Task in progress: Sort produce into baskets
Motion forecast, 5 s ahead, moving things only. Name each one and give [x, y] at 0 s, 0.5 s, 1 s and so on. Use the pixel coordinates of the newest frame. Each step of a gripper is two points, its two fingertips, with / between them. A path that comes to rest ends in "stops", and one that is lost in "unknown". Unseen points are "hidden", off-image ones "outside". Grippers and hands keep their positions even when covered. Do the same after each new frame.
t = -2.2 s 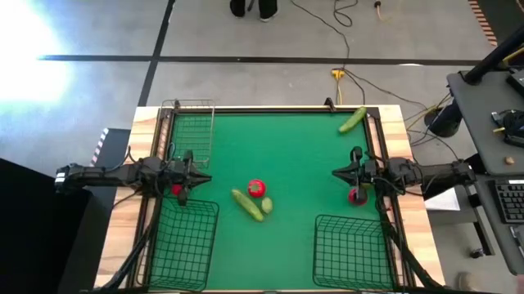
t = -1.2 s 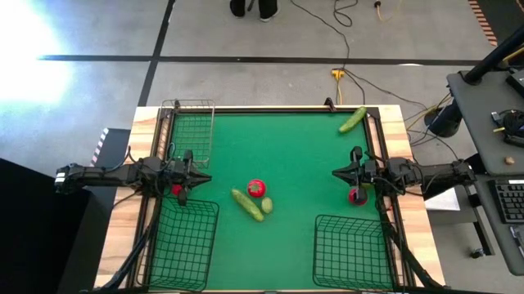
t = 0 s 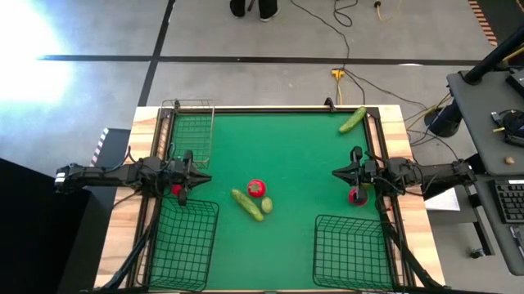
green cucumber: [247, 205] [247, 205] [247, 205] [247, 205] [247, 205] [247, 205] [247, 205] [247, 205] [247, 205] [244, 205] [229, 202]
robot's left gripper: [212, 179]/[212, 180] [212, 179]/[212, 180] [212, 179]/[212, 180] [206, 163]/[206, 163] [203, 144]/[203, 144] [242, 144]/[243, 145] [235, 179]/[236, 193] [247, 194]/[245, 211] [247, 196]/[244, 212] [247, 199]/[246, 210] [240, 195]/[242, 205]

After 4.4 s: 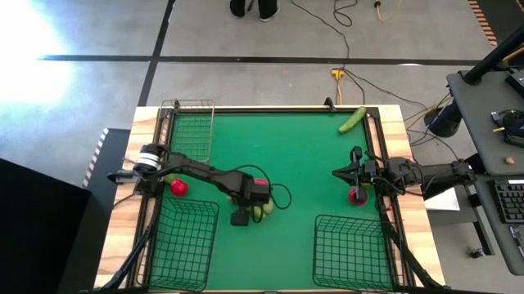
green cucumber: [247, 206] [232, 203] [215, 211] [193, 236] stops
robot's left gripper: [246, 198]/[245, 212] [245, 196]/[246, 205] [202, 214]/[206, 222] [186, 235]/[192, 242] [189, 237]/[191, 248] [187, 229]/[191, 247] [190, 189]/[199, 207] [218, 170]/[225, 189] [204, 162]/[210, 178] [199, 140]/[208, 154] [209, 140]/[217, 153]
robot's right gripper: [332, 174]/[332, 174] [332, 174]/[332, 174] [332, 174]/[332, 174] [332, 174]/[332, 174] [332, 173]/[332, 173] [341, 148]/[341, 148] [329, 134]/[331, 133] [339, 121]/[352, 125] [339, 125]/[352, 134] [334, 119]/[347, 127] [339, 137]/[352, 145]

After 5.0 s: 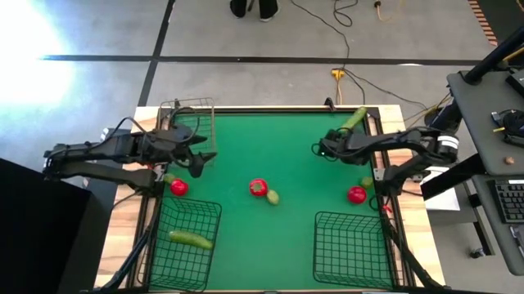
green cucumber: [353, 120] [353, 120] [353, 120] [346, 122] [318, 135] [287, 150] [277, 152] [267, 154] [263, 154] stops
robot's left gripper: [209, 140]/[217, 153] [213, 141]/[221, 155] [211, 138]/[219, 153] [208, 143]/[215, 158] [214, 152]/[218, 169] [238, 159]/[237, 180] [240, 160]/[243, 179] [248, 149]/[252, 167] [254, 143]/[253, 160] [254, 151]/[252, 166] [255, 154]/[256, 161]
robot's right gripper: [339, 137]/[352, 145] [338, 126]/[351, 133] [342, 128]/[353, 135] [343, 131]/[347, 133] [311, 145]/[315, 144] [285, 163]/[287, 158] [272, 167]/[275, 155] [281, 170]/[285, 152] [289, 180]/[294, 164] [288, 183]/[295, 169] [298, 173]/[305, 158]

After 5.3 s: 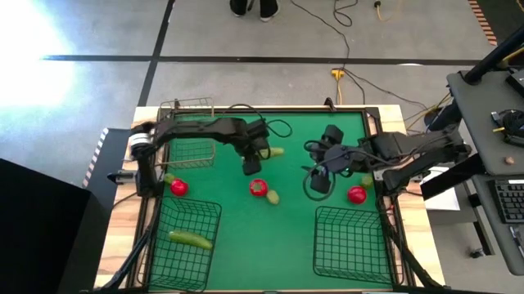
green cucumber: [263, 152] [228, 190] [189, 237] [188, 243] [186, 250] [185, 260] [185, 270] stops
red tomato: [258, 187] [258, 187] [258, 187] [258, 187] [258, 187] [258, 187] hidden hidden hidden [309, 221] hidden
robot's left gripper: [255, 155]/[257, 162] [218, 198]/[222, 205] [177, 244]/[181, 253] [169, 243]/[172, 252] [175, 246]/[178, 256] [174, 246]/[177, 265] [180, 214]/[186, 235] [182, 179]/[189, 198] [180, 165]/[187, 181] [180, 160]/[187, 176] [181, 165]/[187, 182]
robot's right gripper: [302, 165]/[307, 148] [296, 154]/[298, 138] [277, 166]/[280, 150] [270, 215]/[274, 201] [267, 220]/[273, 202] [261, 196]/[268, 176] [256, 193]/[263, 176] [251, 196]/[257, 181] [259, 202]/[264, 186] [330, 250]/[343, 239] [342, 251]/[359, 247]

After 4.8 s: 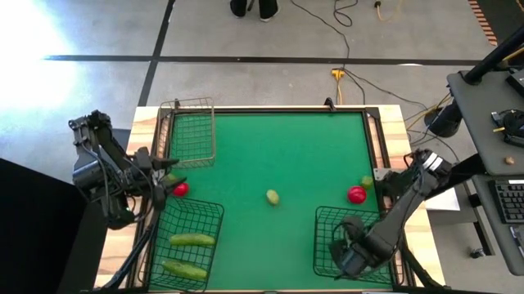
red tomato: [357, 194] [357, 194] hidden hidden [357, 194] [355, 194] hidden [330, 199] [342, 243] [346, 235] [346, 234]
robot's left gripper: [180, 163]/[186, 179] [181, 168]/[188, 187] [181, 165]/[188, 183] [182, 168]/[189, 187] [186, 175]/[194, 195] [188, 182]/[196, 201] [187, 179]/[195, 198] [186, 176]/[193, 195] [186, 175]/[193, 195] [187, 181]/[194, 200] [186, 177]/[196, 194]
robot's right gripper: [347, 251]/[364, 246] [341, 255]/[361, 251] [331, 217]/[352, 212] [343, 175]/[363, 179] [347, 189]/[367, 196] [342, 193]/[360, 201] [341, 190]/[356, 194] [314, 218]/[329, 213] [339, 251]/[356, 246] [341, 242]/[358, 239] [339, 249]/[360, 242]

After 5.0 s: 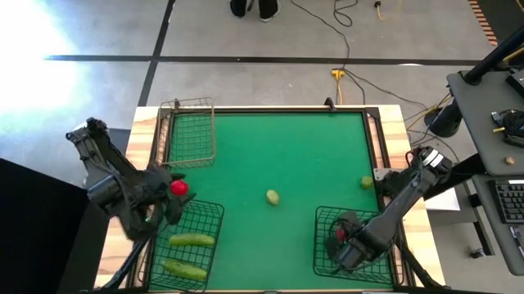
red tomato: [179, 187] [179, 187] [179, 187] [179, 187] [179, 187] [180, 187] [185, 183] hidden [234, 173] [249, 175] [258, 177]
robot's left gripper: [186, 177]/[196, 194] [185, 168]/[199, 179] [185, 182]/[203, 188] [185, 186]/[203, 190] [177, 189]/[195, 193] [172, 189]/[188, 192] [182, 183]/[198, 187] [194, 178]/[209, 184] [221, 175]/[234, 184] [246, 174]/[258, 184] [253, 175]/[269, 184]
robot's right gripper: [339, 249]/[360, 242] [317, 219]/[335, 206] [311, 179]/[322, 157] [338, 162]/[345, 138] [340, 170]/[345, 148] [336, 173]/[342, 151] [332, 172]/[339, 151] [331, 172]/[338, 151] [331, 171]/[339, 151] [330, 174]/[339, 155] [329, 177]/[339, 159]

